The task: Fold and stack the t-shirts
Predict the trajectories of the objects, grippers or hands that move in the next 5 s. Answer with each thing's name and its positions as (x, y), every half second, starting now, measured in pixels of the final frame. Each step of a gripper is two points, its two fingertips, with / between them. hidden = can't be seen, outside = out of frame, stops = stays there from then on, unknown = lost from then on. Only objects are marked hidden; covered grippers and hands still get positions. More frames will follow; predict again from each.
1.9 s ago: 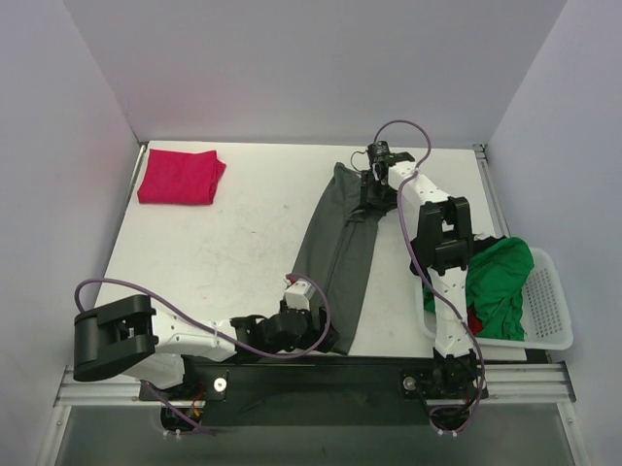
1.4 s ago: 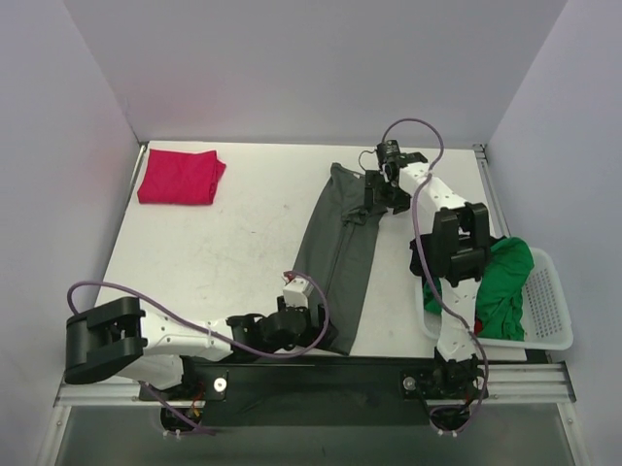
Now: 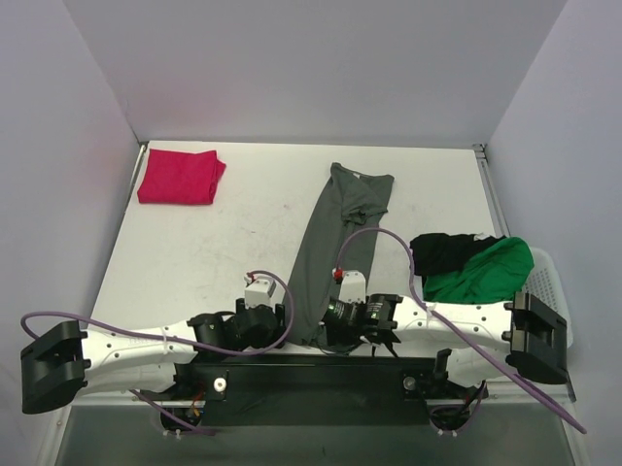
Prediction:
dark grey t-shirt: (338, 255) (338, 255) (338, 255) (337, 255) (334, 257) (332, 257) (336, 255) (340, 248) (342, 238) (345, 229) (345, 221)
left gripper: (283, 312)/(287, 332) (281, 314)/(286, 333) (279, 319)/(284, 334) (278, 326)/(281, 335) (273, 332)/(276, 338) (271, 334)/(274, 339) (281, 321)/(283, 326) (292, 295)/(294, 300) (302, 258)/(303, 263) (311, 221)/(312, 226) (320, 199)/(321, 204)
right gripper: (324, 328)/(328, 346) (328, 332)/(332, 347) (326, 336)/(329, 347) (326, 338)/(328, 346) (328, 340)/(330, 345) (329, 341)/(331, 346) (337, 333)/(339, 338) (347, 309)/(349, 313) (358, 271)/(361, 274) (370, 233)/(373, 235) (376, 210)/(380, 212)

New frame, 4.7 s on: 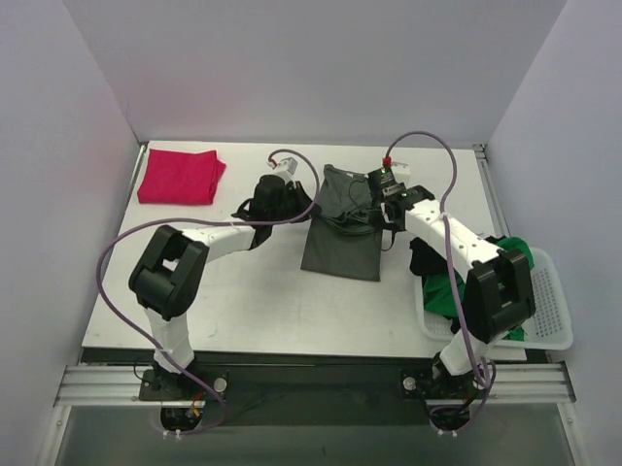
dark grey t-shirt: (346, 225) (346, 219) (349, 213) (349, 213) (349, 213) (349, 213) (349, 213) (349, 214) (349, 214) (347, 222) (342, 239)
left gripper: (315, 207)/(316, 212) (319, 192)/(321, 201) (313, 176)/(320, 200) (313, 205)/(318, 231) (313, 227)/(317, 251) (309, 228)/(313, 253) (307, 229)/(312, 253) (308, 237)/(312, 256) (310, 245)/(313, 256) (307, 259)/(309, 266) (301, 274)/(303, 278)
right gripper: (374, 217)/(378, 219) (376, 207)/(384, 209) (373, 199)/(394, 205) (365, 223)/(393, 229) (370, 252)/(393, 257) (376, 259)/(392, 263) (377, 262)/(389, 266) (379, 263)/(386, 266) (380, 263)/(385, 266) (382, 269)/(386, 271) (379, 276)/(383, 279)

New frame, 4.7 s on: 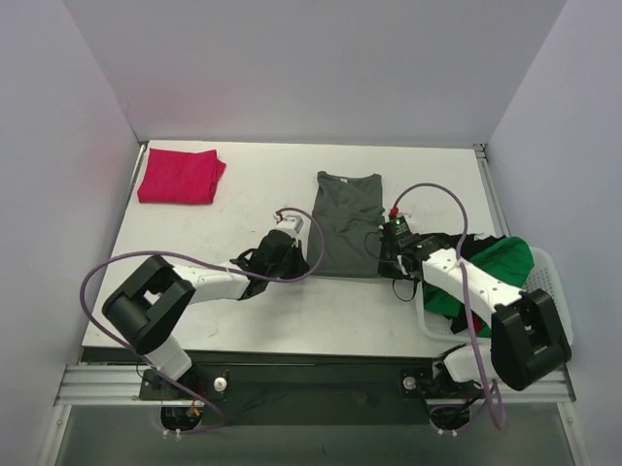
dark grey t-shirt: (346, 227) (339, 247) (332, 268) (329, 281) (334, 277) (336, 271) (334, 260) stops
left gripper: (306, 265)/(308, 270) (298, 279)/(299, 284) (290, 293)/(291, 298) (286, 296)/(286, 301) (287, 273)/(287, 278) (288, 253)/(288, 258) (290, 238)/(289, 243) (288, 233)/(293, 244) (285, 233)/(297, 251) (282, 232)/(301, 257) (289, 235)/(304, 258)
right gripper: (381, 273)/(386, 275) (377, 279)/(381, 282) (374, 285)/(376, 289) (373, 280)/(374, 285) (375, 257)/(378, 260) (374, 239)/(379, 240) (370, 229)/(375, 230) (360, 235)/(371, 236) (349, 249)/(368, 250) (337, 262)/(364, 263) (336, 266)/(364, 267)

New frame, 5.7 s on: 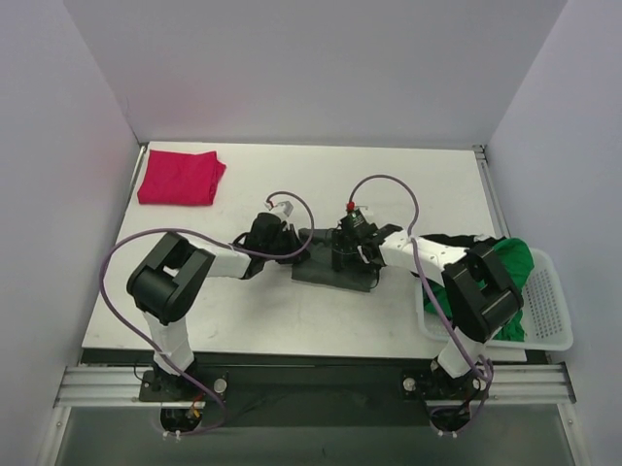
dark grey t-shirt: (333, 259) (305, 241) (272, 216) (241, 193) (221, 179) (209, 171) (200, 168) (196, 166) (194, 172) (185, 173) (182, 173)
left gripper: (298, 240)/(306, 256) (273, 221)/(278, 227) (243, 194)/(248, 196) (217, 169)/(223, 171) (201, 153)/(207, 154) (192, 144)/(198, 145) (182, 140)/(187, 141) (174, 139)/(180, 140) (173, 150)/(179, 151) (158, 161)/(174, 160) (132, 162)/(173, 165)
right gripper: (336, 269)/(364, 271) (352, 265)/(377, 268) (363, 268)/(387, 272) stops

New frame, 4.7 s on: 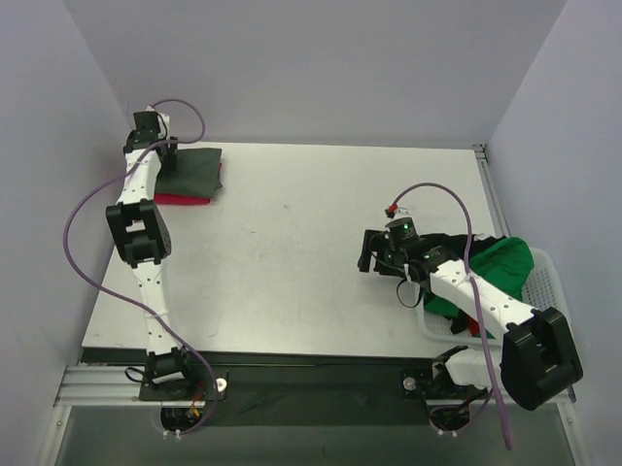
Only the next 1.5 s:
left gripper: (153, 164)/(172, 163) (122, 160)/(173, 166) (207, 182)/(261, 181) (212, 230)/(265, 235)
right gripper: (362, 271)/(387, 276) (361, 269)/(386, 274) (366, 272)/(393, 279) (381, 277)/(409, 286)

